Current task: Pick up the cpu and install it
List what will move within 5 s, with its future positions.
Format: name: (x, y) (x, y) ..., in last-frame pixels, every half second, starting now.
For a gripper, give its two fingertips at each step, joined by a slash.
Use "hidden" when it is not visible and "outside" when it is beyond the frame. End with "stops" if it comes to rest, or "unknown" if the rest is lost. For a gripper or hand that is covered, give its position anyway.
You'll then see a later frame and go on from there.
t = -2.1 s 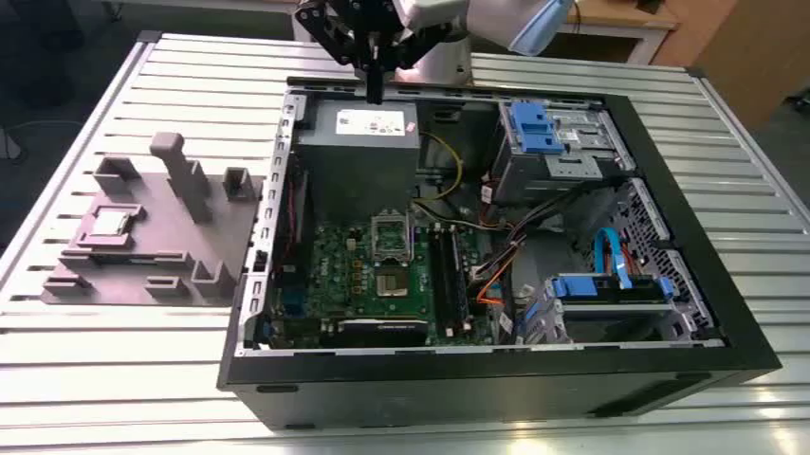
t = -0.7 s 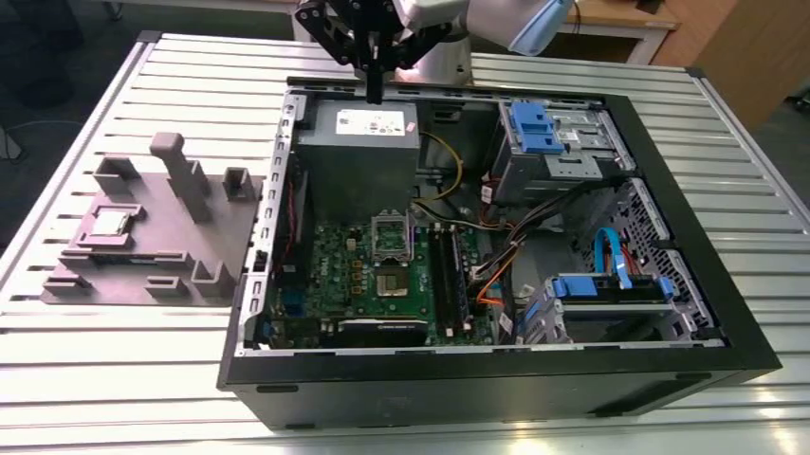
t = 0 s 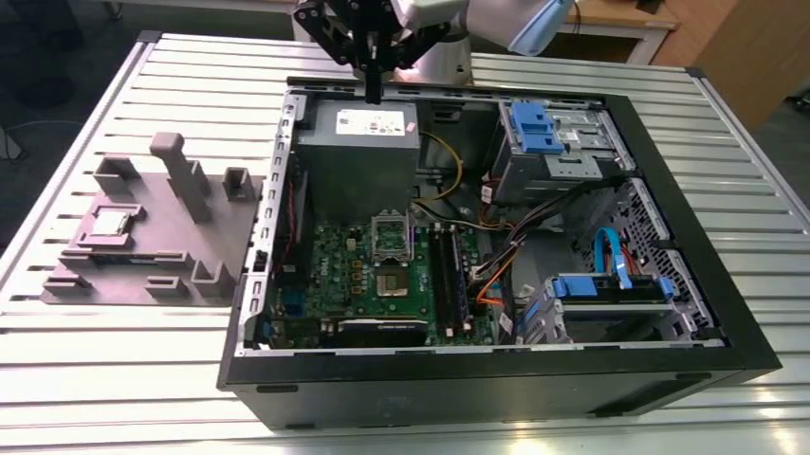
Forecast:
gripper: (376, 102)/(375, 102) (370, 103)/(370, 103) (369, 103)/(368, 103) (367, 103)/(366, 103) (365, 103)/(364, 103) (363, 103)/(362, 103) stops

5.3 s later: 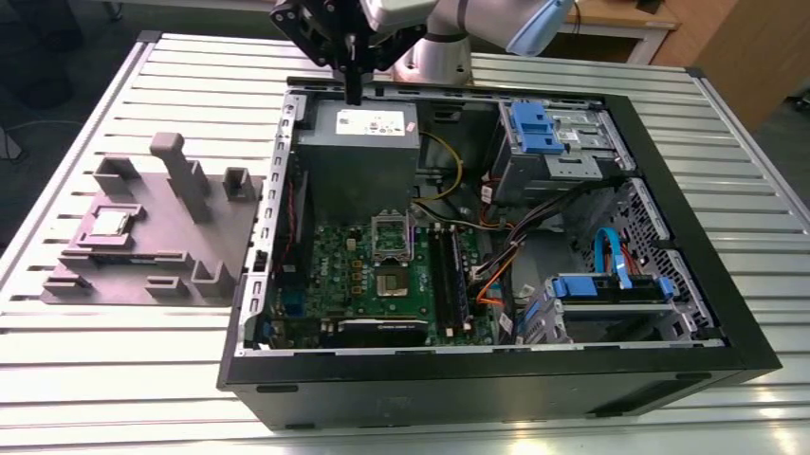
gripper: (357, 103)/(356, 103) (355, 104)/(355, 104) (354, 104)/(353, 104) (352, 104)/(352, 104) (346, 106)/(345, 106) (343, 106)/(343, 106) stops

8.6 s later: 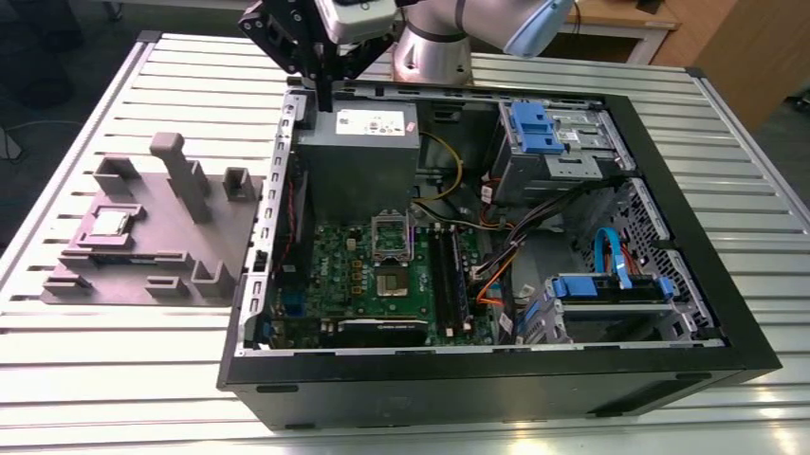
gripper: (329, 111)/(329, 111) (328, 111)/(327, 111) (325, 112)/(324, 112) (324, 112)/(323, 112) (313, 116)/(312, 116) (310, 117)/(309, 117) (308, 117)/(307, 117) stops

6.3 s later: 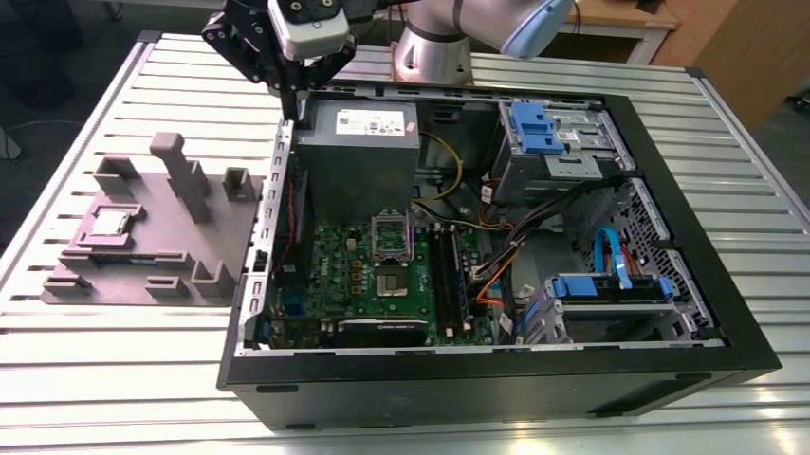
gripper: (296, 120)/(295, 120) (291, 121)/(290, 121) (288, 122)/(287, 122) (286, 122)/(285, 122) (285, 122)/(284, 122) (283, 122)/(282, 122) (280, 122)/(279, 122) (275, 122)/(274, 122) (273, 122)/(272, 122) (269, 122)/(269, 122) (266, 122)/(265, 122)

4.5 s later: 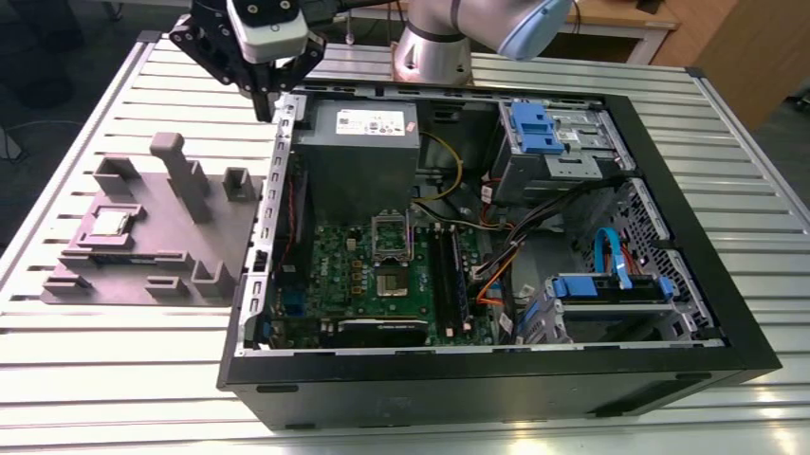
gripper: (269, 122)/(269, 122) (266, 122)/(265, 122) (263, 122)/(262, 122) (260, 122)/(259, 122) (257, 122)/(257, 122) (254, 122)/(254, 122) (252, 122)/(251, 122) (249, 122)/(249, 122) (247, 122)/(246, 122) stops

